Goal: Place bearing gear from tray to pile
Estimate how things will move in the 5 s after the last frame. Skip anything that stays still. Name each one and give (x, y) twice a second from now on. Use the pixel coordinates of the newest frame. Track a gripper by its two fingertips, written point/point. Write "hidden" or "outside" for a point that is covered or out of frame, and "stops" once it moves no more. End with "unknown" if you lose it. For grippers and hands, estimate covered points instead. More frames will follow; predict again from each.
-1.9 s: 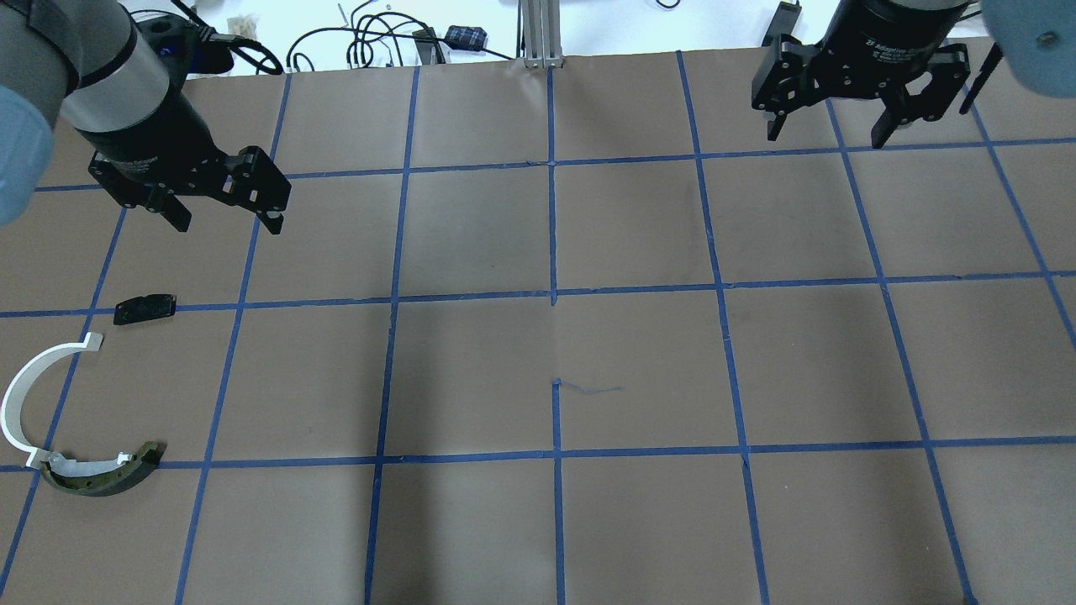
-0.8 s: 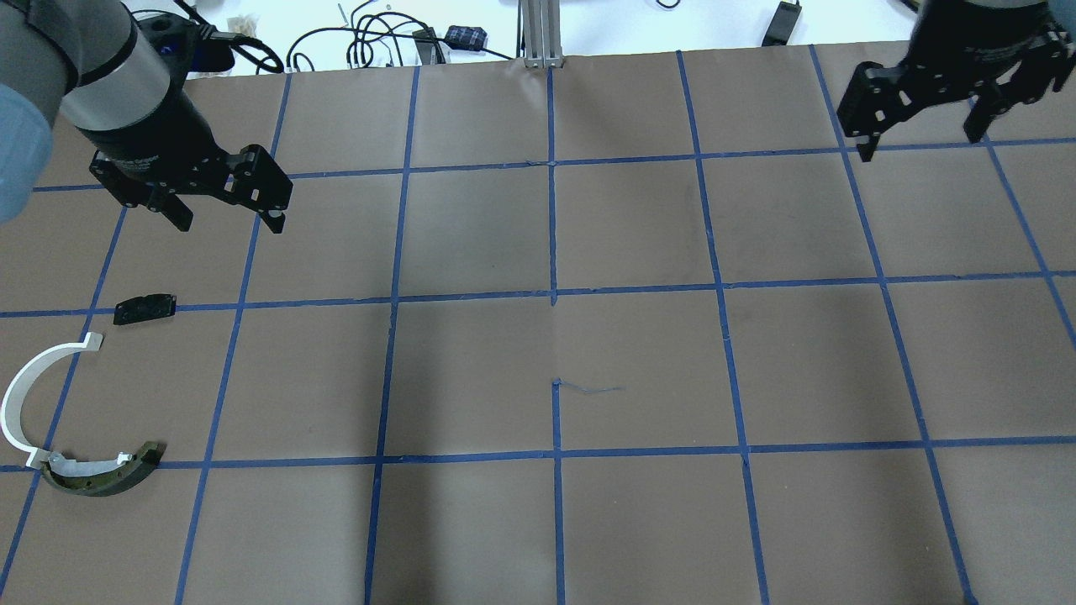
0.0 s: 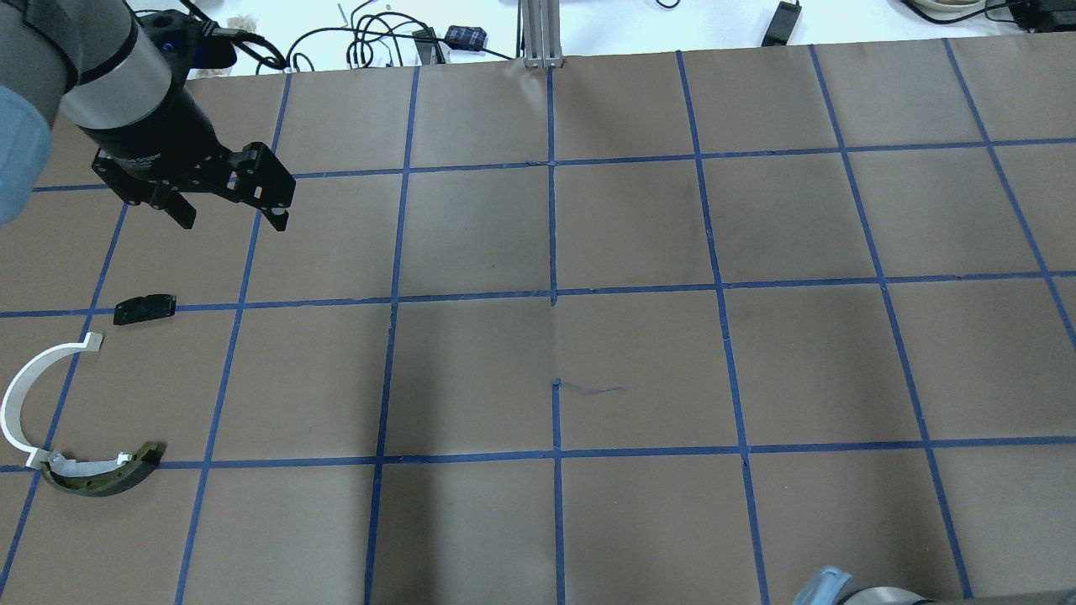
robot's left gripper: (187, 211)/(275, 214) (187, 211)/(275, 214) (184, 211)/(273, 215) (183, 211)/(272, 215) (192, 210)/(280, 213) (199, 214)/(287, 216) (201, 218)/(288, 220) (201, 218)/(288, 220) (205, 221)/(292, 222) (208, 229)/(295, 220) (204, 230)/(293, 219)

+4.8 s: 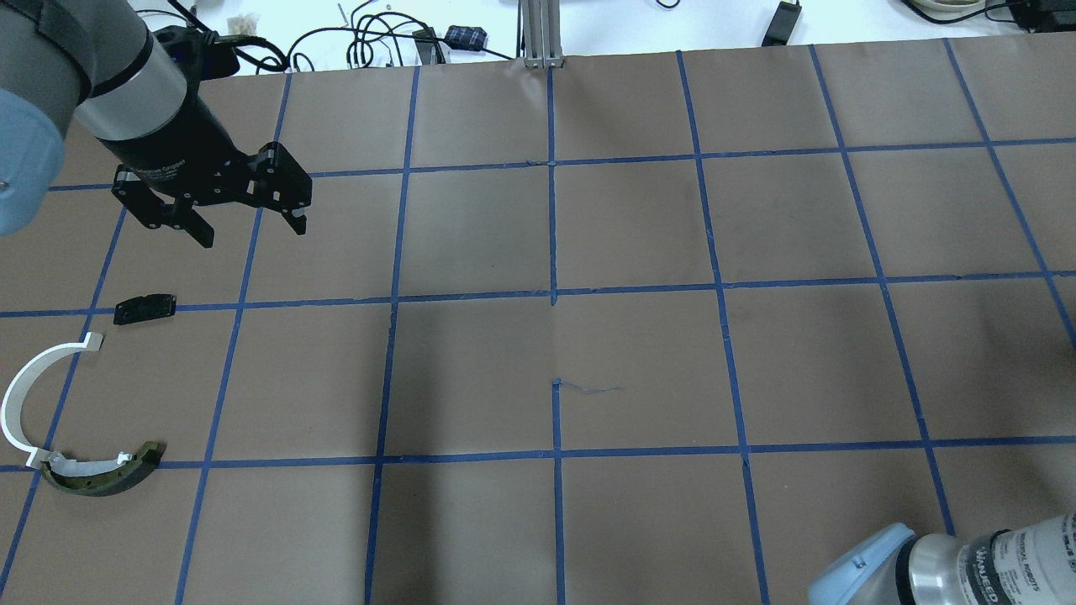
small black bearing gear: hidden hidden hidden hidden hidden (561, 221) (549, 260) (545, 274) stops
robot's left gripper: (205, 230)/(294, 219) (202, 229)/(290, 218) (200, 229)/(289, 218) (200, 229)/(289, 218) (199, 228)/(288, 217) (199, 229)/(288, 218) (196, 227)/(284, 219) (208, 214)/(290, 217) (284, 206)/(356, 206) (408, 224)/(470, 225) (479, 251)/(535, 258)
robot's right gripper: outside outside outside (920, 222)/(926, 207) (702, 204)/(715, 194) (564, 221)/(579, 214) (535, 241)/(557, 232) (546, 238)/(601, 211) (716, 207)/(768, 167) (981, 198)/(1012, 151) outside

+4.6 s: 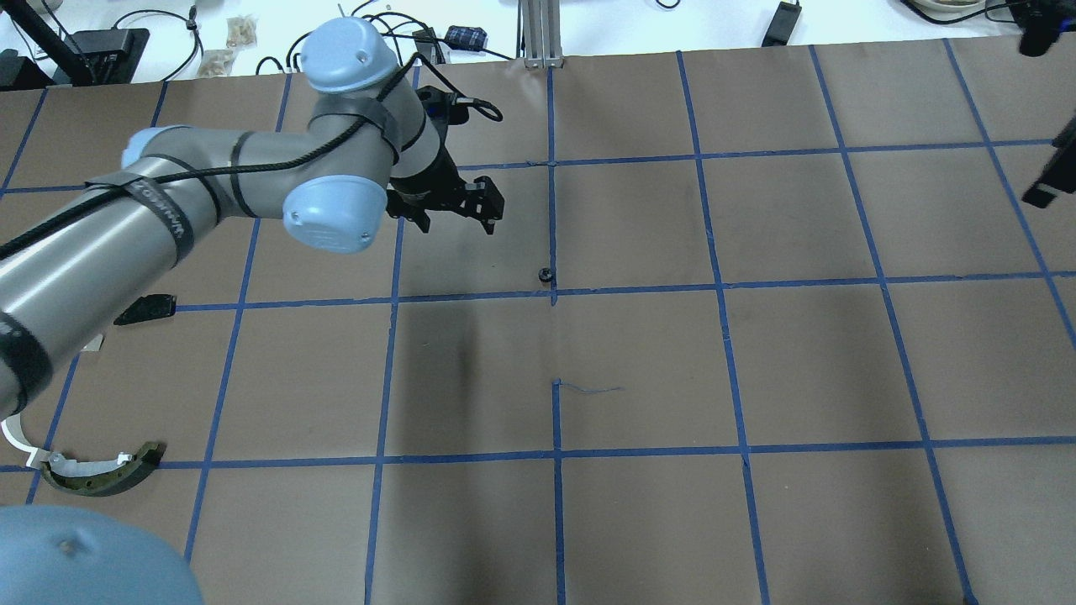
small black bearing gear: (545, 274) (545, 274) (545, 274) (545, 274) (546, 273) (434, 249) (301, 236) (175, 289) (116, 337) (101, 367) (110, 375)
robot's left gripper: (420, 227)/(481, 228) (485, 254)/(540, 261) (504, 271)/(557, 280) (515, 276)/(551, 283) (527, 275)/(541, 277) (431, 231)/(446, 232) (282, 233)/(297, 232) (142, 291)/(158, 291) (68, 350)/(83, 349) (71, 368)/(85, 367) (61, 373)/(97, 371)
robot's right gripper: (1015, 201)/(1044, 153) outside outside outside outside outside outside outside outside outside (893, 238)/(914, 232)

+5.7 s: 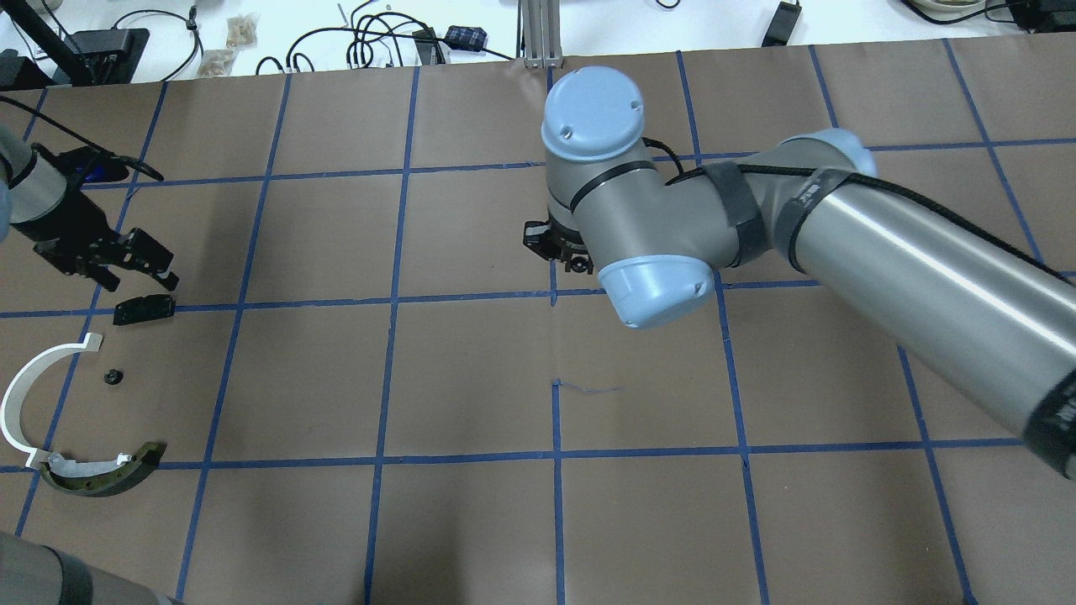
small black bearing gear: hidden hidden (496, 324) (493, 326) (493, 326) (493, 326) (493, 326) (493, 326) (496, 326) (488, 323) (460, 294)
robot's left gripper: (96, 287)/(154, 286) (214, 238)/(275, 236) (270, 232)/(330, 229) (360, 236)/(420, 237) (433, 271)/(491, 278) (453, 296)/(509, 306) (446, 314)/(502, 324) (448, 316)/(503, 325) (456, 324)/(495, 331) (467, 326)/(485, 329) (439, 290)/(454, 292)
robot's right gripper: (577, 267)/(595, 269) (539, 298)/(557, 300) (540, 270)/(601, 274) (686, 204)/(766, 203) (769, 170)/(859, 172) (742, 140)/(835, 144) (708, 141)/(799, 144) (708, 154)/(798, 151) (711, 175)/(803, 172) stops

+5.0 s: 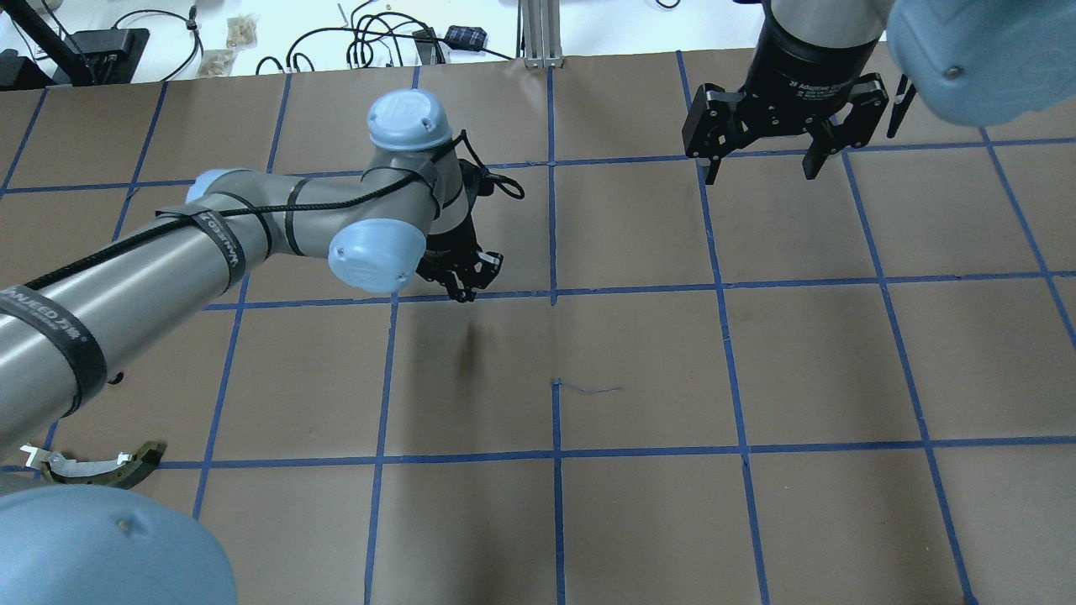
small black bearing gear: (464, 296) (371, 261) (176, 302) (124, 343) (114, 368) (116, 373) (124, 379) stops
robot's left gripper: (442, 292)/(458, 295) (298, 257)/(314, 259) (148, 299)/(163, 301) (90, 355)/(105, 355) (84, 373)/(99, 372) (84, 377)/(99, 376) (76, 373)/(105, 371) (37, 318)/(101, 314) outside/(47, 206) (112, 198)/(205, 192) (179, 224)/(269, 221)

